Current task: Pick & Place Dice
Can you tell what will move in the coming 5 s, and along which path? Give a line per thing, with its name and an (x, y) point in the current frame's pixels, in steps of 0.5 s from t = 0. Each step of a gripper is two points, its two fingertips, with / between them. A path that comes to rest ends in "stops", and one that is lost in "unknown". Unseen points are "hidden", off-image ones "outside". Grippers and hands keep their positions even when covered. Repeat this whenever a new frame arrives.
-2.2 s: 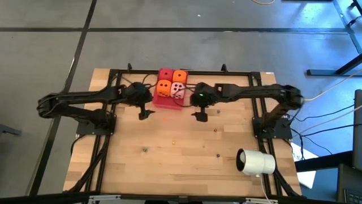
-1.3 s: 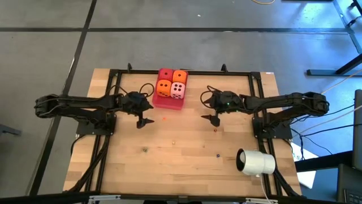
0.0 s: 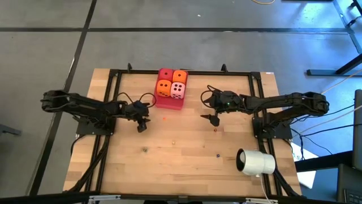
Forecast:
robot's left gripper: (149, 115)/(150, 120) (149, 117)/(149, 120) (154, 116)/(155, 118) (163, 102)/(163, 104) (160, 96)/(161, 98) (162, 98)/(163, 100) (163, 97)/(164, 101) (166, 106)/(166, 109) stops
robot's right gripper: (201, 115)/(203, 102) (201, 115)/(203, 102) (201, 115)/(203, 102) (201, 112)/(204, 99) (201, 111)/(205, 99) (201, 111)/(205, 99) (201, 111)/(205, 99) (207, 114)/(212, 102) (216, 112)/(225, 106) (217, 113)/(222, 111) (217, 113)/(219, 112)

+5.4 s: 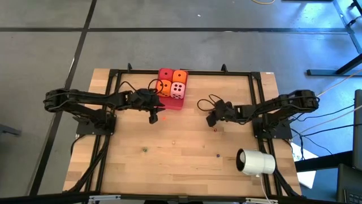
robot's left gripper: (165, 107)/(165, 110) (165, 105)/(165, 108) (163, 104)/(164, 106) (163, 104)/(164, 106) (163, 104)/(164, 106) (163, 104)/(164, 106) (163, 105)/(164, 106) (163, 105)/(164, 106) (163, 105)/(164, 106) (164, 110)/(164, 111) (164, 116)/(164, 118)
robot's right gripper: (210, 113)/(211, 112) (179, 107)/(179, 106) (172, 104)/(172, 102) (173, 101)/(175, 96) (175, 96)/(177, 89) (178, 102)/(179, 94) (180, 97)/(181, 89) (182, 90)/(181, 82) (182, 91)/(181, 83) (183, 99)/(182, 92) (190, 123)/(188, 115)

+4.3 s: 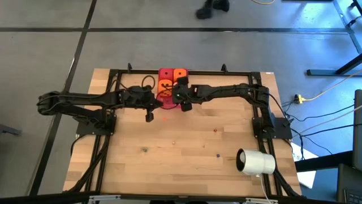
small orange die: (164, 118) hidden (164, 118) (164, 118) hidden hidden hidden hidden hidden (174, 112) hidden
robot's left gripper: (163, 105)/(164, 106) (165, 119)/(165, 120) (163, 116)/(164, 119) (163, 115)/(164, 118) (164, 116)/(166, 119) (164, 116)/(166, 119) (165, 115)/(167, 118) (165, 116)/(167, 119) (167, 117)/(167, 118) (173, 106)/(174, 107) (170, 98)/(171, 101)
robot's right gripper: (180, 95)/(179, 87) (183, 112)/(182, 104) (197, 134)/(193, 127) (203, 124)/(202, 116) (203, 108)/(204, 100) stops

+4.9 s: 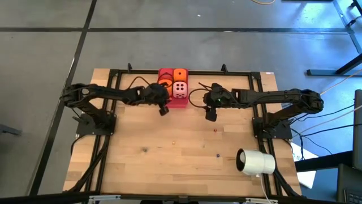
robot's left gripper: (170, 99)/(171, 101) (171, 98)/(173, 103) (160, 127)/(160, 132) (150, 144)/(150, 152) (144, 146)/(145, 153) (145, 148)/(145, 150) (160, 130)/(160, 131) (174, 101)/(175, 103) (171, 99)/(172, 101) (170, 95)/(171, 100) (170, 92)/(170, 97)

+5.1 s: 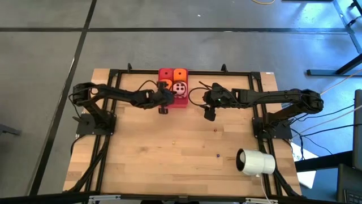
small dark red die: (215, 130) (215, 130) (215, 130) hidden (215, 130) hidden hidden hidden (191, 107) (185, 99) hidden
robot's left gripper: (170, 93)/(170, 97) (169, 90)/(169, 95) (172, 94)/(173, 99) (173, 103)/(173, 108) (172, 105)/(172, 110) (172, 105)/(172, 111) (172, 106)/(171, 111) (172, 106)/(171, 111) (169, 97)/(169, 103) stops
robot's right gripper: (200, 106)/(203, 98) (200, 106)/(203, 98) (201, 106)/(203, 99) (207, 118)/(209, 111) (217, 134)/(219, 127) (215, 133)/(217, 126) (215, 133)/(217, 127) (215, 132)/(216, 129) (198, 122)/(199, 120) (180, 101)/(181, 98) (178, 100)/(179, 96)

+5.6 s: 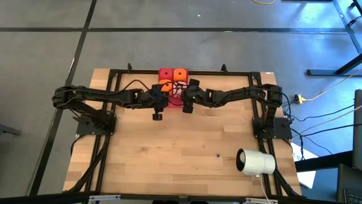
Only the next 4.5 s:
small pale amber die: (173, 143) (173, 143) (173, 143) (173, 143) (173, 143) (173, 143) (173, 136) (172, 121) hidden hidden
robot's left gripper: (168, 100)/(168, 105) (168, 100)/(168, 105) (168, 100)/(168, 105) (171, 125)/(170, 130) (172, 138)/(171, 143) (173, 144)/(172, 149) (173, 142)/(173, 145) (173, 120)/(173, 122) (166, 99)/(167, 100) (165, 97)/(166, 99)
robot's right gripper: (181, 96)/(183, 89) (182, 95)/(183, 88) (181, 98)/(182, 90) (190, 95)/(192, 87) (190, 100)/(192, 92) (189, 100)/(191, 92) (189, 100)/(191, 92) (189, 100)/(191, 92) (186, 104)/(189, 96) (185, 103)/(188, 95)

